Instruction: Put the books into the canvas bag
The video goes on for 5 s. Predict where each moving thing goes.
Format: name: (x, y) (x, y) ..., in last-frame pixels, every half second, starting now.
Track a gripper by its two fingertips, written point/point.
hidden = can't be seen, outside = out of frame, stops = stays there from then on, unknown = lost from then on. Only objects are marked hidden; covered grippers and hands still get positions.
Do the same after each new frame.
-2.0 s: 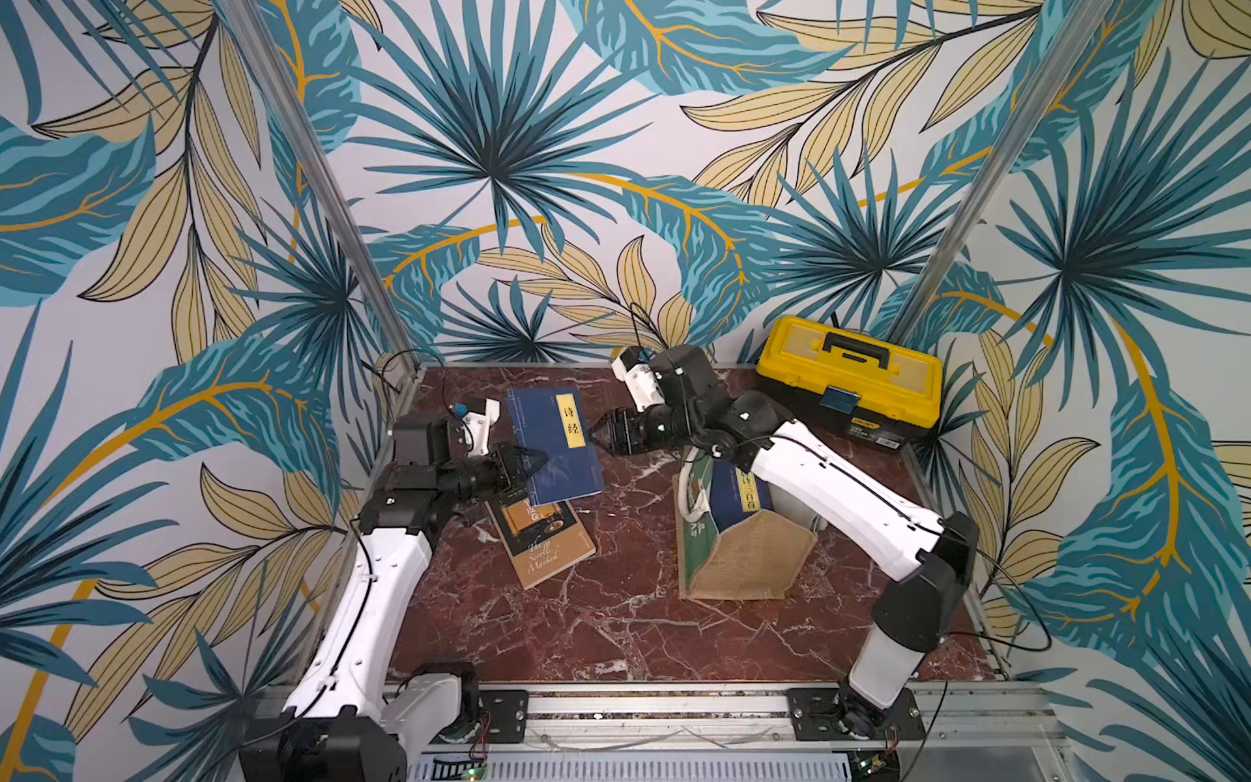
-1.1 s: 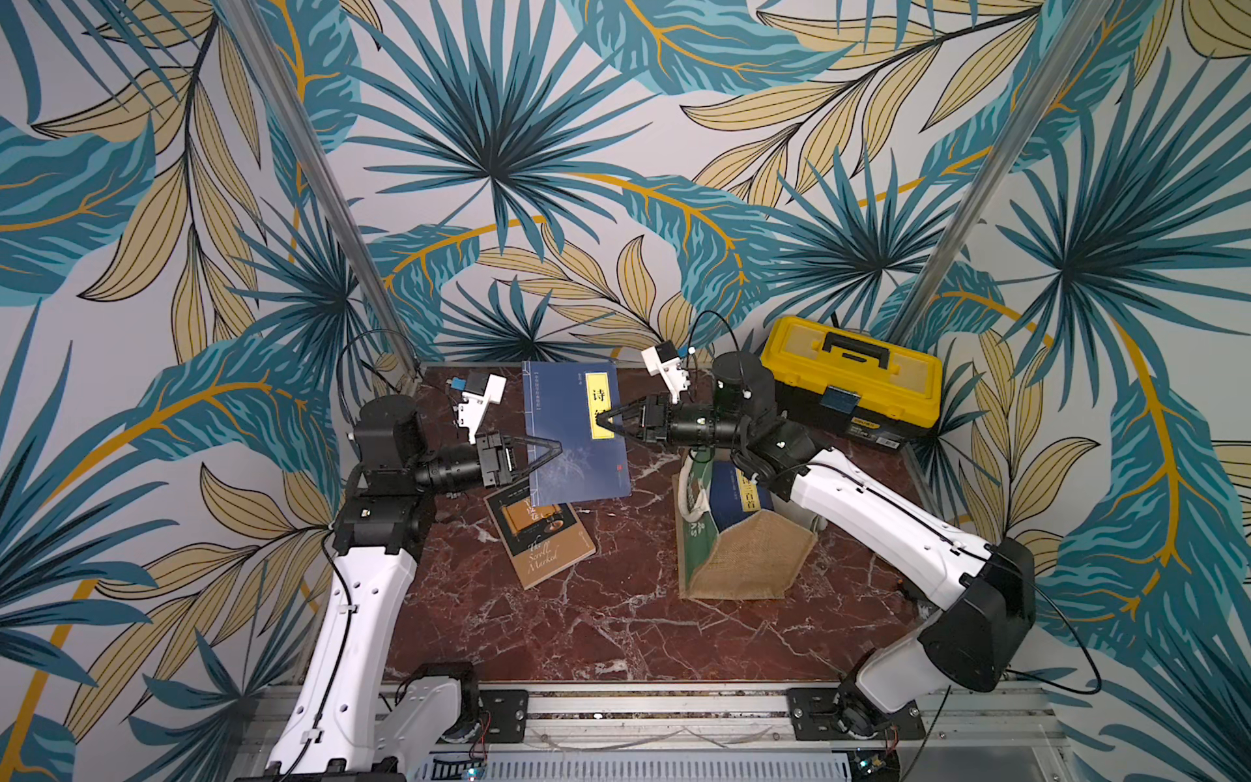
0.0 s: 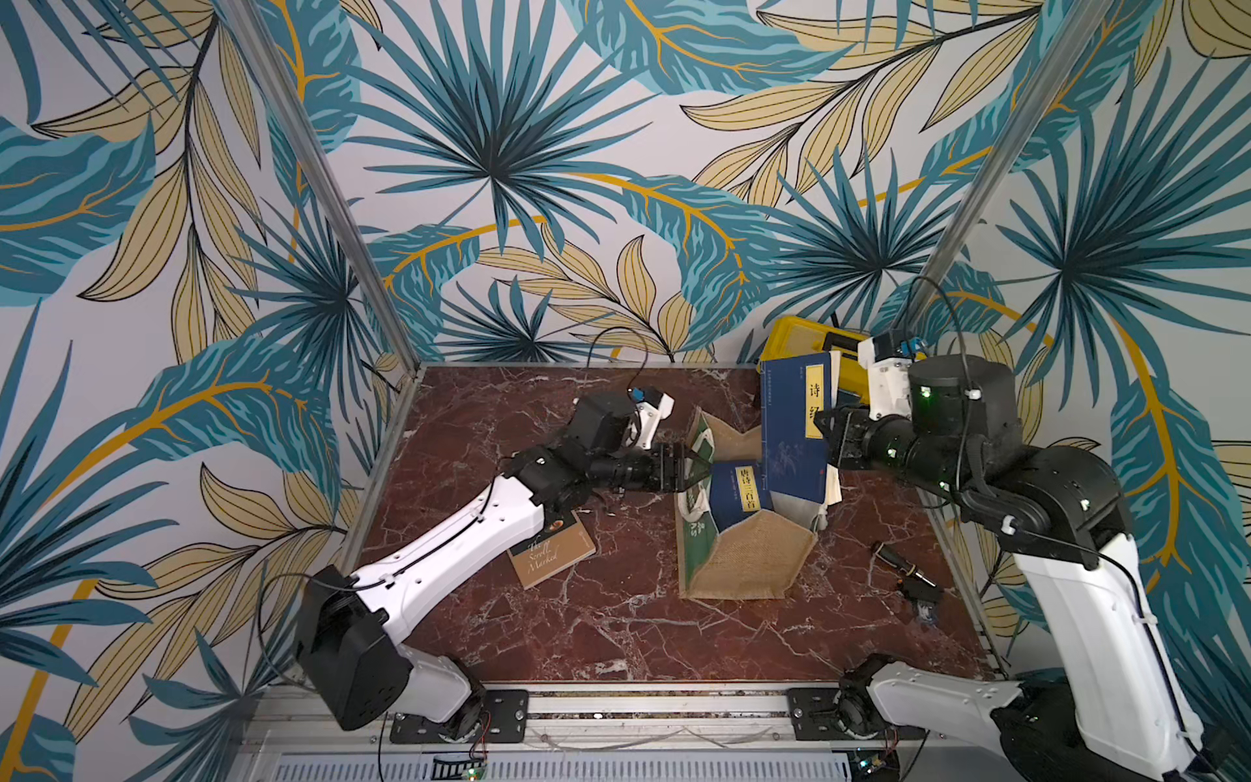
blue book with yellow label: (798, 428) (781, 469) (754, 487) (732, 491) stops
orange and black book: (541, 528) (541, 528) (541, 528) (541, 528) (541, 528) (541, 528) (541, 528) (542, 528) (543, 525) (539, 516) (537, 502)
robot's left gripper: (680, 470)/(709, 468) (688, 482)/(715, 485) (693, 482)/(694, 482) (691, 482)/(694, 482) (667, 465)/(697, 469) (525, 497)/(577, 491) (505, 575)/(542, 545) (516, 581)/(539, 546) (528, 573)/(542, 548) (533, 562)/(541, 546) (536, 541)/(539, 538)
robot's right gripper: (816, 417)/(819, 417) (794, 455)/(797, 455) (754, 480)/(756, 480) (742, 487)/(744, 488) (766, 446)/(790, 453) (647, 449)/(673, 444) (566, 504)/(592, 495) (562, 525)/(587, 519) (567, 527)/(584, 524) (562, 528)/(579, 528) (566, 521)/(588, 519)

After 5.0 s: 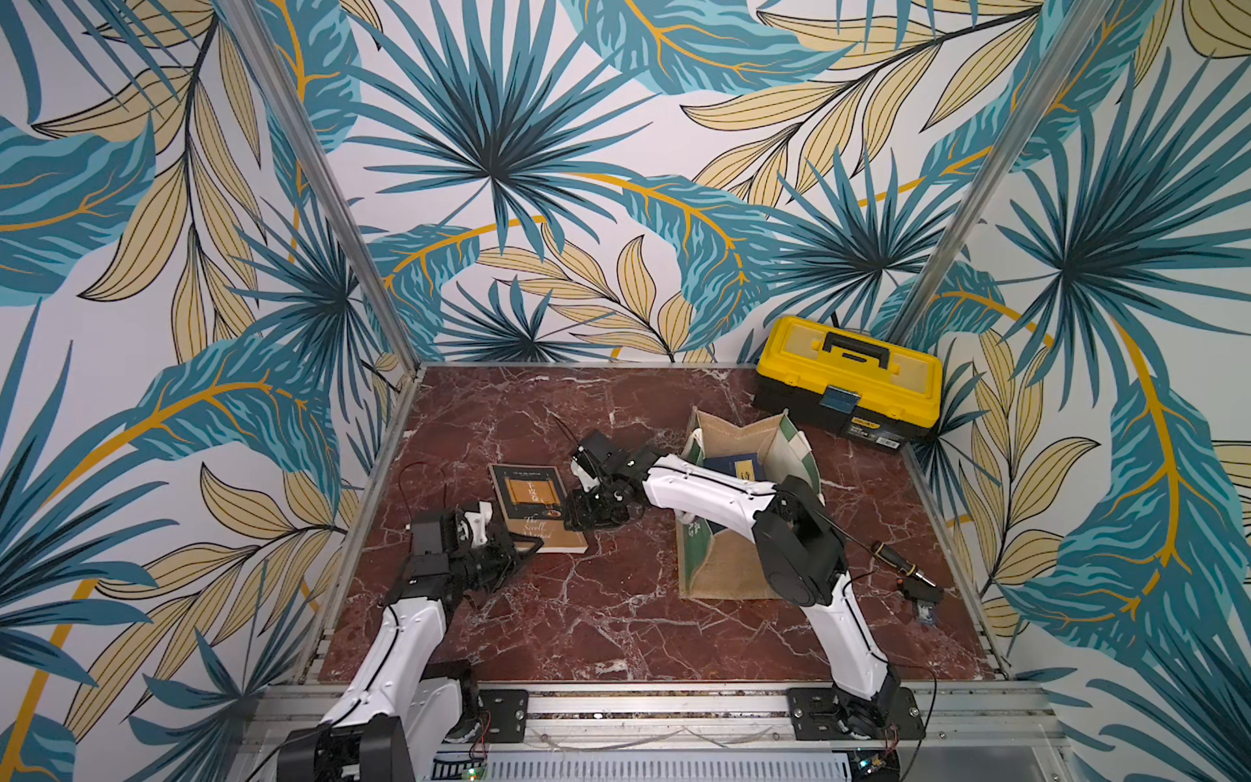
orange and black book: (538, 508) (526, 407) (571, 382) (590, 380) (704, 405) (786, 451) (760, 478) (735, 491) stops
robot's left gripper: (537, 546)/(540, 542) (525, 466)/(528, 465) (559, 452)/(561, 454) (563, 452)/(564, 453) (601, 460)/(610, 467) (686, 471)/(709, 473) (681, 463)/(709, 463) (670, 463)/(699, 462) (665, 466)/(695, 466) (589, 436)/(630, 437) (467, 470)/(521, 464)
robot's right gripper: (566, 526)/(587, 524) (589, 416)/(620, 413) (602, 375)/(621, 382) (611, 375)/(611, 376) (718, 395)/(722, 396) (799, 441)/(805, 441) (764, 477)/(769, 478) (742, 483)/(751, 487) (775, 440)/(808, 447) (841, 453)/(902, 471) (850, 471)/(903, 495)

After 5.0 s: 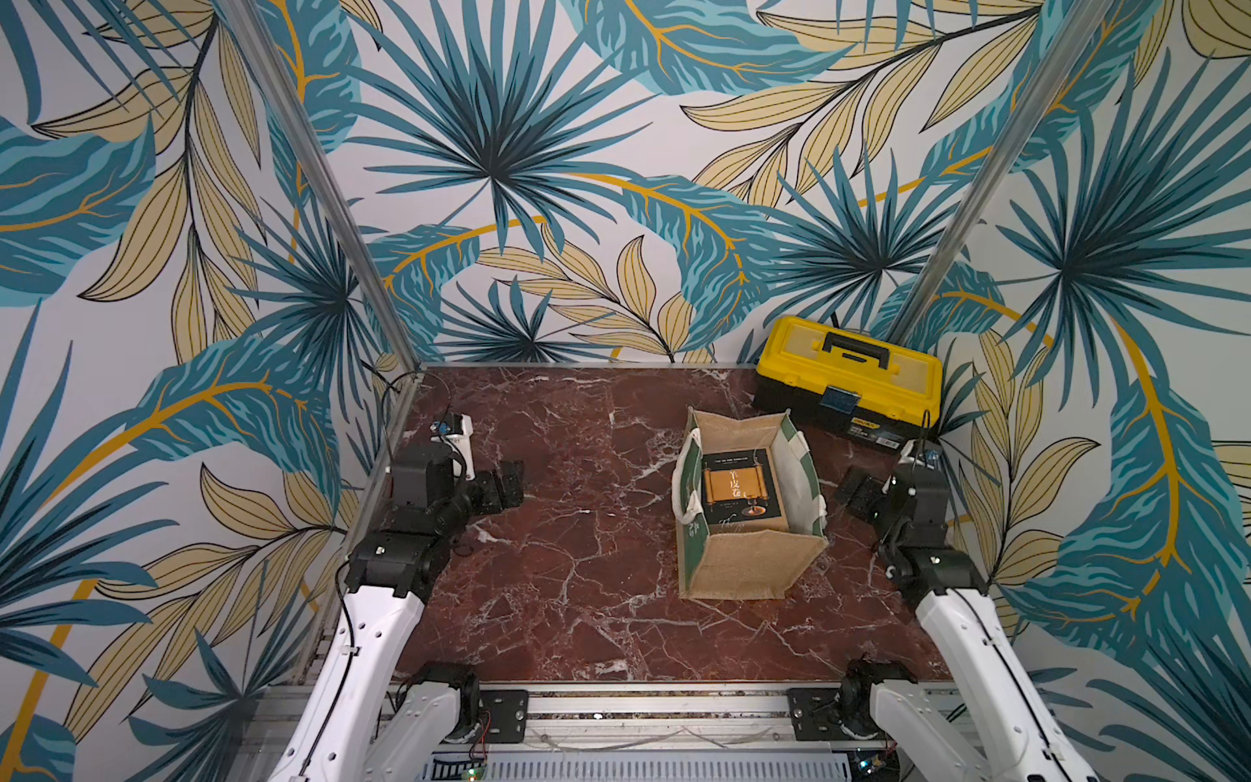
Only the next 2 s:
robot's right gripper: (850, 471)/(903, 495) (828, 489)/(877, 505) (813, 485)/(861, 497) (806, 460)/(852, 468) (803, 463)/(849, 472)

